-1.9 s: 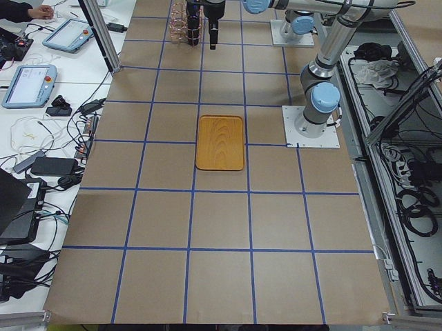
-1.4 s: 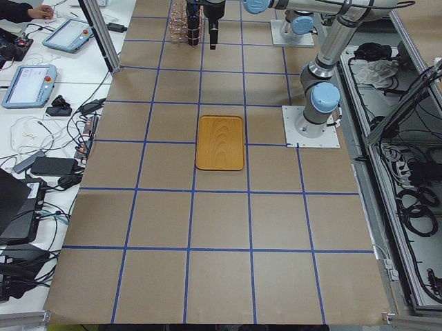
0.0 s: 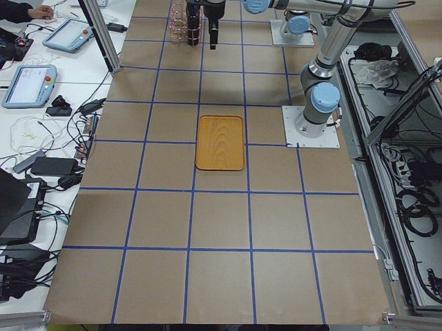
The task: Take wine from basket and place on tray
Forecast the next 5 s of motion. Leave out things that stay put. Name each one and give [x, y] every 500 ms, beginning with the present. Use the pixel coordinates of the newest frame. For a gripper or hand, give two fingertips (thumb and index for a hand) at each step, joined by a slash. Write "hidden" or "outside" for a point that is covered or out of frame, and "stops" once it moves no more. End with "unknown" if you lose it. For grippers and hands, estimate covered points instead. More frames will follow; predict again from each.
dark wine bottle: [194, 19] [194, 19] [194, 19] [194, 19] [194, 19] [194, 19] hidden hidden hidden [212, 17] [211, 44]
robot's right gripper: outside outside outside outside outside outside outside outside outside outside [212, 26]/[214, 22]

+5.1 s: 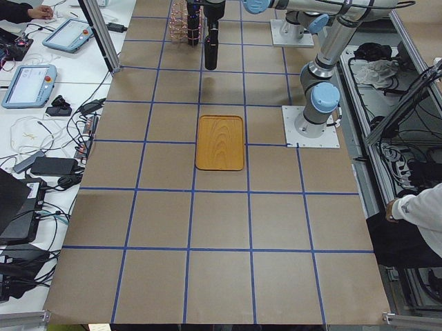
dark wine bottle: [211, 51] [211, 55] [211, 58] [211, 59] [211, 60] [211, 60] [211, 60] [211, 60] [211, 60] [211, 59] [213, 64]
human hand on the right: [393, 217]/[397, 222] [391, 201]/[395, 207] [389, 191]/[393, 197] [388, 191]/[392, 197] [388, 192]/[391, 197] [386, 189]/[389, 194] [384, 185]/[387, 191] [382, 182]/[385, 188] [380, 181]/[383, 186] [378, 183]/[381, 189] [378, 184]/[381, 190]
robot's left gripper: [213, 49]/[212, 34] [213, 49]/[212, 34] [213, 49]/[212, 34] [213, 49]/[212, 34] [213, 49]/[212, 34] [213, 48]/[210, 32] [212, 38]/[210, 24] [207, 41]/[206, 28] [212, 45]/[211, 33] [215, 43]/[215, 39] [218, 46]/[218, 42]
robot's right gripper: [211, 31]/[212, 27] [209, 39]/[211, 35] [210, 41]/[211, 36] [204, 33]/[207, 22] outside outside stops

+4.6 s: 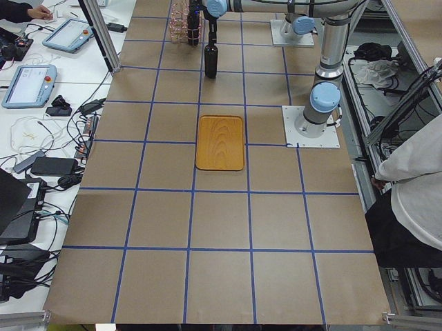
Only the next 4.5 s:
dark wine bottle: [211, 59] [214, 65] [219, 84] [224, 108] [223, 117] [223, 126] stops
human hand on the right: [378, 183]/[381, 189] [378, 184]/[381, 190] [380, 190]/[383, 195] [382, 195]/[385, 201] [381, 193]/[384, 199] [380, 192]/[384, 197] [381, 192]/[384, 197] [382, 192]/[386, 197] [379, 166]/[383, 171] [377, 151]/[381, 155]
robot's left gripper: [215, 43]/[215, 39] [218, 47]/[218, 44] [221, 64]/[221, 60] [232, 98]/[232, 93] [231, 111]/[231, 105] [230, 113]/[230, 107] [228, 115]/[228, 98] [221, 86]/[219, 70] [221, 54]/[218, 40] [221, 48]/[219, 34]

